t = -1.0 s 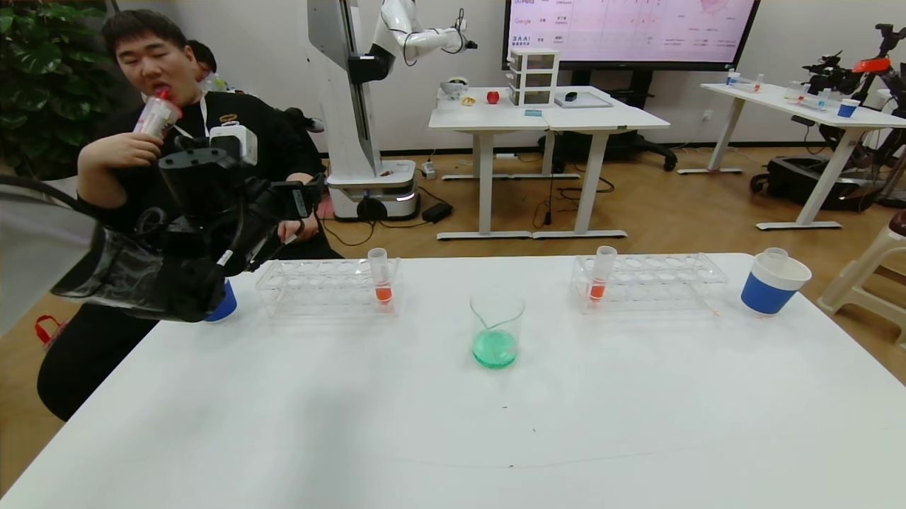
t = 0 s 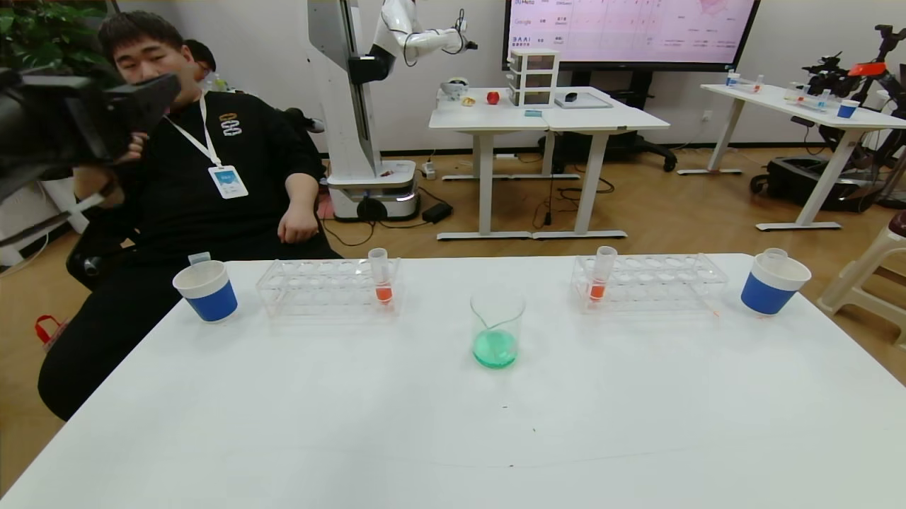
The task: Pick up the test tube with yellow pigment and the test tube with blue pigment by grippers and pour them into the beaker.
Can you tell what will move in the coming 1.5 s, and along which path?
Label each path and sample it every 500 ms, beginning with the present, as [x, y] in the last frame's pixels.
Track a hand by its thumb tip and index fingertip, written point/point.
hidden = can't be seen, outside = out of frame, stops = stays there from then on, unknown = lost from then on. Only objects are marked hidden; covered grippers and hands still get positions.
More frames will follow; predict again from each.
pink drink cup with red straw: hidden [138, 123] [126, 115] [111, 112]
human hand on the left: [122, 133]/[149, 137] [120, 133]/[148, 138] [112, 131]/[143, 133] [97, 134]/[125, 125]

